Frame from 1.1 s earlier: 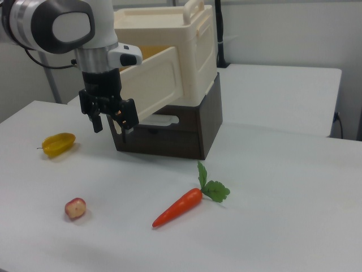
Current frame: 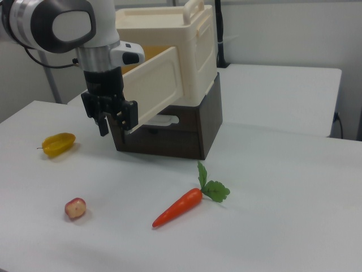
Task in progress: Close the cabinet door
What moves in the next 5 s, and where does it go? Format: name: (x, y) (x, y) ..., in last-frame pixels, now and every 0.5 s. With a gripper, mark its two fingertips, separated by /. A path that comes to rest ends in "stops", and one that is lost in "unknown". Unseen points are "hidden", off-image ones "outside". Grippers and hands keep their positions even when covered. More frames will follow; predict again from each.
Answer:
cream cabinet door: (149, 90) (149, 90) (148, 90) (141, 86) (138, 81) (140, 76) (141, 71) stops
black robot gripper: (105, 135)/(123, 137) (124, 131)/(136, 131) (144, 126)/(148, 126) (132, 120)/(135, 120) (126, 111)/(129, 111) (126, 101)/(129, 101) (126, 91)/(128, 91) (121, 100)/(123, 100) (115, 113)/(118, 113) (108, 122)/(115, 122) (101, 125)/(118, 127)

